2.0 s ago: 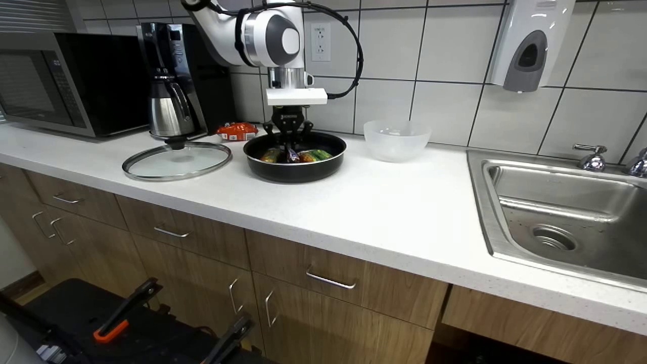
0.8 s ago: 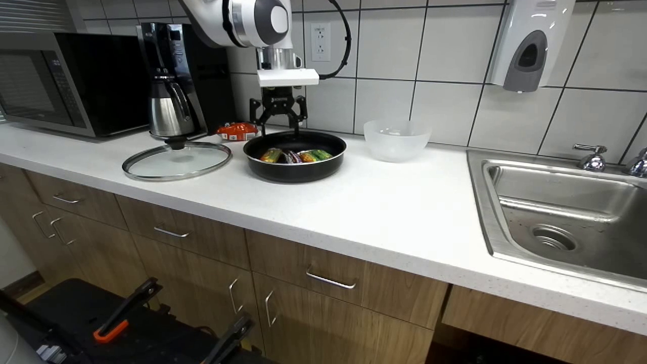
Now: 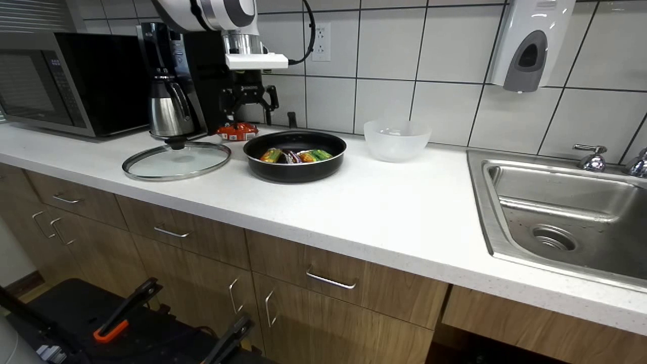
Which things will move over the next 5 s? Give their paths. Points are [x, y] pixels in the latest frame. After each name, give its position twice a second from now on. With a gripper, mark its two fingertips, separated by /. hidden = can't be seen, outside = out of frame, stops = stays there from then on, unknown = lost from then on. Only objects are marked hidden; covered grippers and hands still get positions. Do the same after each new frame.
gripper: [268, 125]/[237, 129] [252, 120]/[223, 125] [235, 121]/[206, 126] [226, 121]/[197, 125] [226, 121]/[197, 125] [217, 123]/[188, 127] [206, 124]/[176, 128] [199, 129]/[168, 134] [197, 136]/[166, 141] [193, 139]/[161, 143] [188, 141]/[154, 146]

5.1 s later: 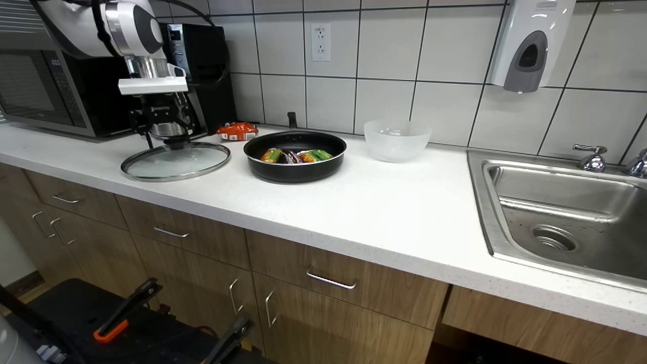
glass pan lid with black knob: [176, 161] [175, 161] [175, 161] [175, 161] [175, 161] [176, 161] [174, 158] [172, 152] [170, 146] [168, 139] [167, 135]
gripper: [188, 143]/[153, 148] [188, 145]/[153, 150] [189, 145]/[155, 150] [193, 143]/[159, 148] [190, 146]/[166, 150] [189, 146]/[166, 150] [188, 145]/[165, 149] [184, 136]/[161, 140] [181, 129]/[158, 133] [181, 124]/[157, 128] [181, 120]/[157, 124]

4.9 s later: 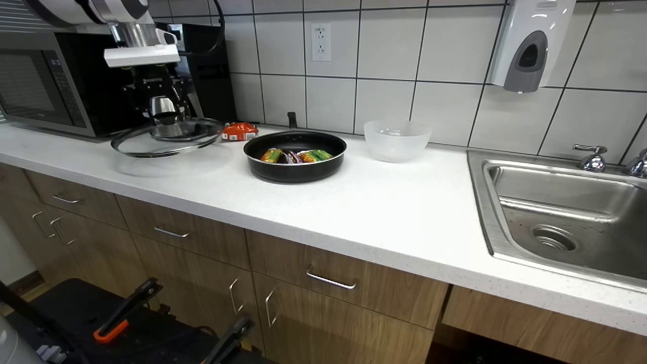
glass pan lid with black knob: [167, 135] [169, 132] [173, 130] [189, 133] [208, 136] [227, 136] [247, 136] [263, 137] [275, 136] [281, 137] [287, 137]
gripper: [181, 121]/[157, 125] [181, 116]/[156, 121] [185, 113]/[160, 118] [201, 117]/[176, 122] [221, 118]/[196, 123] [239, 118]/[214, 123] [258, 119]/[233, 123] [274, 120]/[250, 125] [287, 119]/[262, 124] [295, 117]/[271, 122] [300, 119]/[278, 123]

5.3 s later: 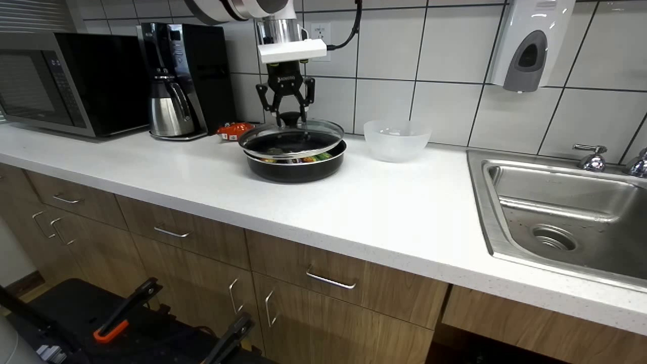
gripper: [302, 122]/[281, 126] [303, 124]/[282, 128] [303, 126]/[283, 130] [305, 129]/[284, 132] [305, 130]/[284, 133] [308, 125]/[280, 130] [307, 114]/[275, 119] [302, 96]/[270, 102] [292, 95]/[257, 100] [274, 91]/[236, 96] [256, 88]/[216, 93]

